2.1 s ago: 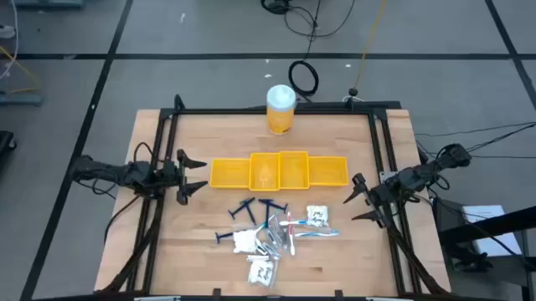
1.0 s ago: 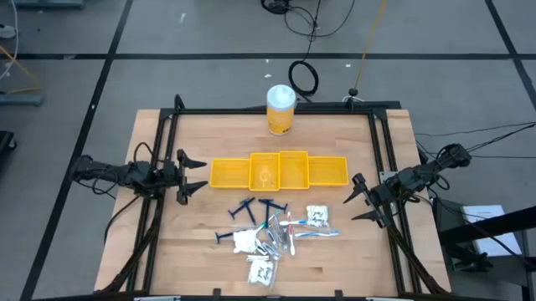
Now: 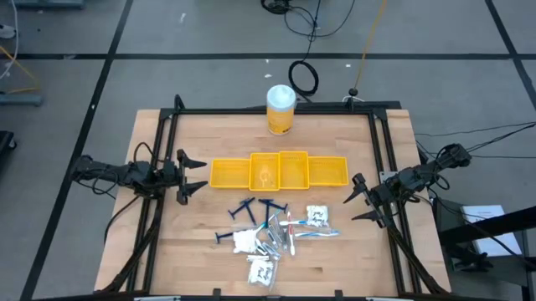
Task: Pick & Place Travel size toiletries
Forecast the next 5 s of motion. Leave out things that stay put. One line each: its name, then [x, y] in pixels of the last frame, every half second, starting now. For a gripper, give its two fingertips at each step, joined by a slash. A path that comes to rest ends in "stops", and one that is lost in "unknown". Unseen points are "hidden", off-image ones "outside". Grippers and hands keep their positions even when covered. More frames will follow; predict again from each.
robot's left gripper: [208, 164]/[209, 182] [208, 164]/[209, 182] [208, 164]/[209, 182] [208, 164]/[209, 182] [208, 164]/[209, 182] [208, 164]/[208, 181] [207, 161]/[208, 177] [210, 166]/[208, 181] [231, 196]/[230, 209] [249, 228]/[249, 242] [242, 229]/[245, 242]

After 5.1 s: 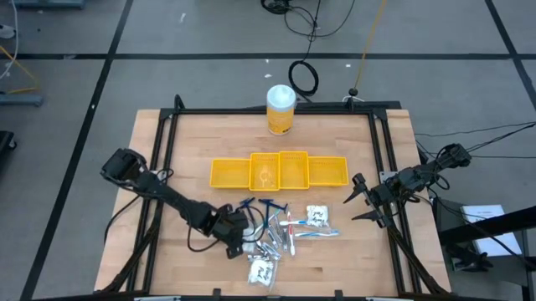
small bag of white cotton swabs: [245, 241] [247, 239] [247, 238] [248, 238] [250, 230] [248, 205] [238, 172] [235, 167] [234, 173] [232, 176] hidden
robot's left gripper: [242, 228]/[245, 240] [244, 224]/[247, 237] [246, 227]/[248, 238] [246, 231]/[247, 236] [249, 224]/[250, 229] [251, 197]/[252, 201] [233, 162]/[236, 166] [231, 163]/[234, 167] [229, 165]/[233, 170] [235, 168]/[243, 181] [258, 207]/[258, 223]

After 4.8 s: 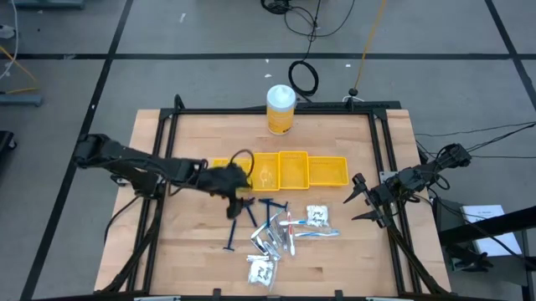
clear bag of white toiletries: [262, 273] [262, 273] [262, 273] [263, 272] [265, 271] [266, 265] [260, 237] [245, 191] [238, 178] [231, 170] [230, 171]
robot's left gripper: [254, 189]/[256, 204] [264, 232]/[261, 248] [259, 256]/[257, 270] [258, 258]/[256, 272] [257, 261]/[256, 269] [256, 263]/[256, 263] [245, 229]/[245, 229] [236, 185]/[236, 185] [233, 175]/[233, 175] [222, 166]/[222, 166] [224, 170]/[224, 170]

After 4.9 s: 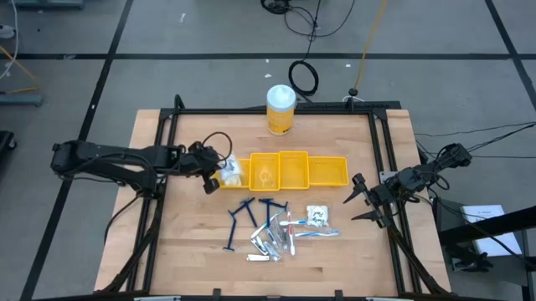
clear bag of white toiletries: [229, 170] [230, 176] [232, 177] stops
robot's left gripper: [221, 167]/[221, 167] [224, 175]/[224, 175] [223, 178]/[223, 179] [224, 169]/[226, 173] [233, 175]/[236, 180] [235, 180]/[236, 186] [236, 175]/[236, 181] [251, 175]/[251, 182] [236, 170]/[237, 178] [233, 175]/[233, 183] [233, 175]/[233, 183]
robot's right gripper: [349, 220]/[341, 205] [349, 220]/[341, 205] [349, 220]/[341, 205] [349, 220]/[341, 205] [349, 220]/[341, 205] [349, 220]/[341, 206] [349, 220]/[341, 206] [349, 220]/[341, 206] [354, 214]/[345, 199] [358, 198]/[349, 184] [322, 209]/[322, 195]

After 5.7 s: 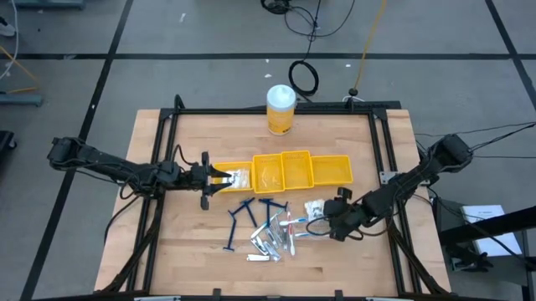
small clear bag of white items: [316, 211] [315, 210] [315, 209] [315, 209] [315, 209] [313, 212] [304, 212] [296, 203] [300, 176] [301, 168] [301, 168]
robot's left gripper: [233, 176]/[233, 183] [233, 175]/[233, 182] [233, 175]/[233, 182] [233, 175]/[233, 182] [233, 175]/[233, 182] [233, 175]/[233, 182] [233, 175]/[233, 182] [251, 187]/[251, 195] [286, 191]/[286, 199] [289, 175]/[291, 182] [286, 169]/[289, 176]
robot's right gripper: [326, 219]/[327, 210] [326, 215]/[326, 214] [320, 219]/[320, 219] [325, 219]/[326, 213] [325, 218]/[327, 210] [323, 220]/[323, 219] [311, 215]/[311, 214] [303, 206]/[303, 205] [305, 175]/[305, 175] [307, 170]/[307, 169] [306, 170]/[307, 170]

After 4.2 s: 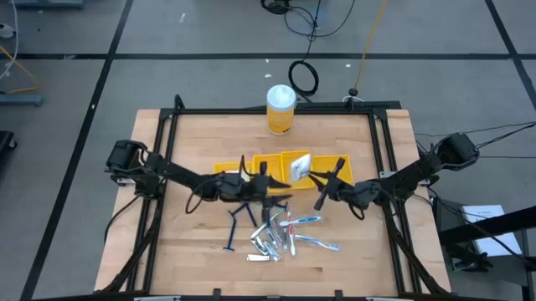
small clear bag of white items: [301, 168] [301, 168] [301, 168] [301, 167] [301, 167] [300, 167] [298, 168] [285, 171] [254, 177] [235, 181] [236, 180]
robot's left gripper: [293, 186]/[293, 193] [289, 174]/[291, 182] [289, 176]/[291, 183] [289, 171]/[291, 178] [294, 174]/[296, 181] [295, 171]/[297, 179] [296, 174]/[296, 175] [272, 168]/[272, 168] [226, 174]/[226, 174] [223, 185]/[223, 185] [219, 173]/[223, 182]
robot's right gripper: [305, 172]/[306, 172] [307, 170]/[307, 169] [306, 170]/[307, 170] [306, 170]/[306, 170] [306, 170]/[306, 170] [306, 170]/[306, 170] [306, 172]/[307, 170] [314, 189]/[322, 175] [325, 192]/[333, 178] stops

